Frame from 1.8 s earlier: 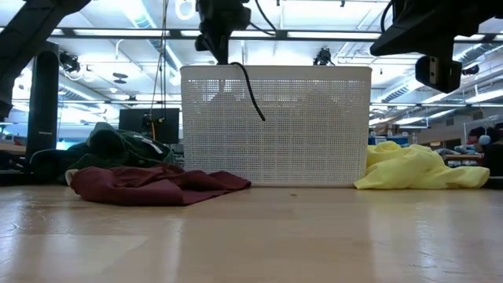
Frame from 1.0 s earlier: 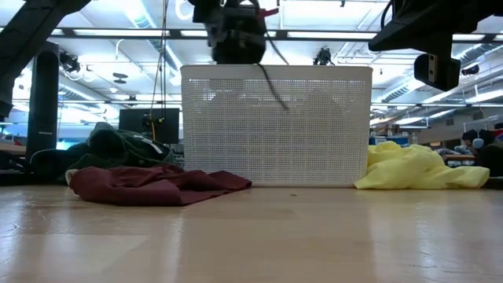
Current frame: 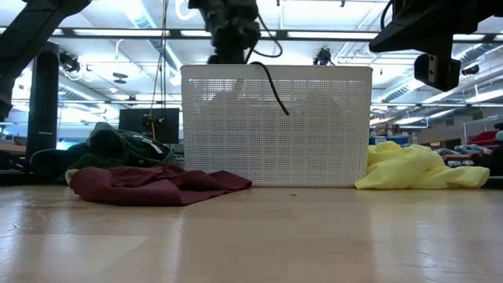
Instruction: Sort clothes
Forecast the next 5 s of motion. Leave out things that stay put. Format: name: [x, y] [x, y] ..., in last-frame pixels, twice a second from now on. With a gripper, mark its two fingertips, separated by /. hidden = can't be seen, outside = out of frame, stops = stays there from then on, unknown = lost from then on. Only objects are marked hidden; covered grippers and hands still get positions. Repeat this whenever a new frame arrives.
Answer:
black garment with drawstring: [253, 116] [253, 116] [254, 116] [256, 116] [259, 118] [262, 121] stops
robot's left gripper: [245, 73]/[245, 73] [250, 79]/[250, 79] [258, 75]/[258, 75] [254, 72]/[254, 72] [276, 90]/[276, 90] [297, 92]/[297, 92] [286, 56]/[286, 56] [242, 16]/[242, 16] [191, 33]/[191, 33] [137, 42]/[137, 41] [121, 83]/[133, 77]
robot's right gripper: [371, 50]/[372, 51] [371, 51]/[371, 52] [371, 50]/[371, 51] [371, 50]/[371, 51] [371, 51]/[371, 52] [372, 54]/[373, 55] [375, 56]/[375, 57] [381, 58]/[381, 59] [382, 62]/[382, 63] [376, 65]/[376, 66] [357, 75]/[357, 76]

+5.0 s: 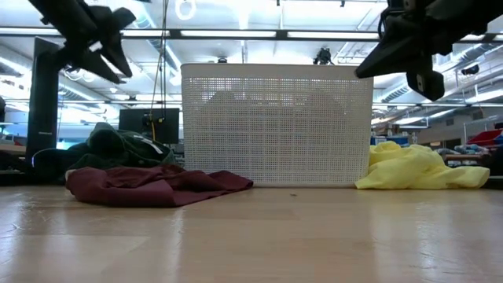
dark green sweater: [107, 156] [107, 156] [106, 157] [105, 163] [116, 143] [147, 118] [177, 93] [195, 89] [203, 98] stops
robot's left gripper: [121, 83]/[133, 77] [108, 117]/[122, 114] [107, 144]/[121, 143] [118, 168]/[119, 168] [133, 109]/[133, 109] [164, 0]/[164, 0] outside outside [258, 74]/[258, 74] [241, 124]/[246, 123] [252, 75]/[256, 71]
robot's right gripper: [357, 75]/[357, 76] [351, 78]/[351, 79] [350, 77]/[350, 77] [354, 75]/[354, 76] [360, 73]/[360, 73] [360, 73]/[360, 73] [359, 71]/[359, 72] [358, 69]/[358, 70] [356, 65]/[356, 66] [354, 61]/[354, 62] [353, 59]/[353, 60]

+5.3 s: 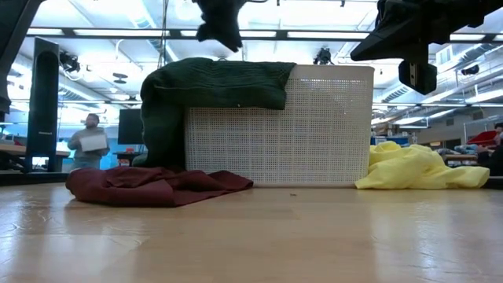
dark green sweater: [203, 99] [203, 99] [203, 99] [203, 99] [203, 99] [204, 99] [206, 96] [222, 83] [241, 68] [274, 64] [275, 83]
robot's left gripper: [237, 52]/[241, 48] [183, 39]/[186, 35] [166, 57]/[169, 46] [158, 77]/[162, 57] [141, 99]/[141, 84] [162, 132]/[165, 123] [170, 120]/[171, 120] [190, 17]/[190, 17] outside outside [253, 41]/[253, 41]
robot's right gripper: [353, 58]/[353, 59] [353, 58]/[353, 59] [352, 58]/[353, 59] [349, 60]/[349, 61] [342, 66]/[343, 67] [341, 67]/[341, 68] [346, 76]/[347, 77] [377, 113]/[377, 113] [397, 111]/[397, 111] [408, 109]/[408, 109] [410, 113]/[410, 113]

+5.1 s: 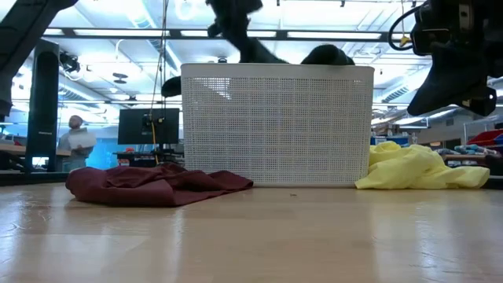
dark green sweater: [273, 88] [277, 97] stops
robot's left gripper: [247, 52]/[247, 52] [243, 125]/[243, 125] [243, 144]/[244, 144] [249, 107]/[256, 104] [238, 62]/[244, 58] [233, 37]/[237, 32] [169, 36]/[168, 26] [134, 41]/[131, 29] [134, 40]/[130, 28] [136, 39]/[132, 27] [136, 37]/[133, 24]
robot's right gripper: [410, 113]/[410, 113] [410, 113]/[410, 113] [417, 113]/[417, 114] [414, 114]/[414, 114] [414, 115]/[414, 116] [412, 105]/[412, 105] [444, 71]/[444, 71] [449, 83]/[452, 83] [443, 112]/[452, 114] [415, 122]/[428, 125] [392, 151]/[419, 152]

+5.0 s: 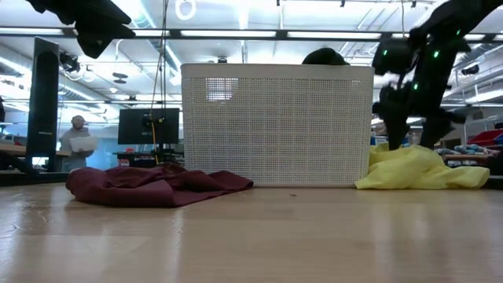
dark green sweater: [280, 98] [278, 98] [278, 98] [278, 98] [278, 98] [278, 98] [278, 98] [278, 100] [279, 101] [280, 105] [282, 109]
yellow garment: [415, 168] [415, 171] [412, 150] [408, 129] [381, 100] [337, 65] [297, 36] [263, 57] [275, 68] [272, 75] [270, 82]
robot's left gripper: [136, 37]/[133, 24] [136, 37]/[133, 24] [136, 37]/[133, 24] [141, 28]/[136, 17] stops
robot's right gripper: [392, 151]/[419, 152] [402, 178]/[414, 177] [420, 145]/[421, 144] [418, 60]/[419, 60] outside outside outside outside [262, 34]/[263, 35] [232, 126]/[233, 127] [232, 110]/[240, 117]

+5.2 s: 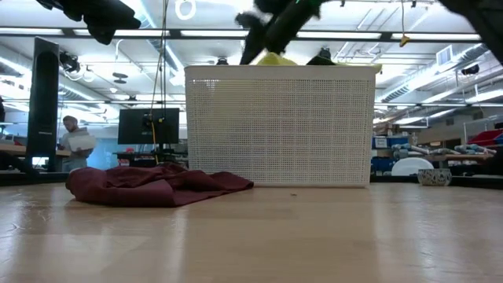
beige striped sock: hidden hidden hidden hidden hidden hidden [78, 182] [120, 130] [172, 65] [215, 36] [233, 51]
robot's left gripper: [142, 26]/[136, 17] [148, 2]/outside [151, 8]/outside [120, 86]/[122, 81] [102, 120]/[110, 116] [109, 153]/[117, 152] [77, 191]/[83, 190] [128, 109]/[128, 108] [165, 7]/[165, 7] [217, 3]/[217, 3] [225, 27]/[230, 23]
robot's right gripper: [238, 74]/[248, 84] [277, 2]/[287, 17] outside outside [306, 7]/[328, 28] [317, 32]/[340, 50] [327, 35]/[351, 54] [328, 34]/[352, 53] [336, 56]/[356, 71] [336, 78]/[350, 96] [379, 82]/[388, 98]

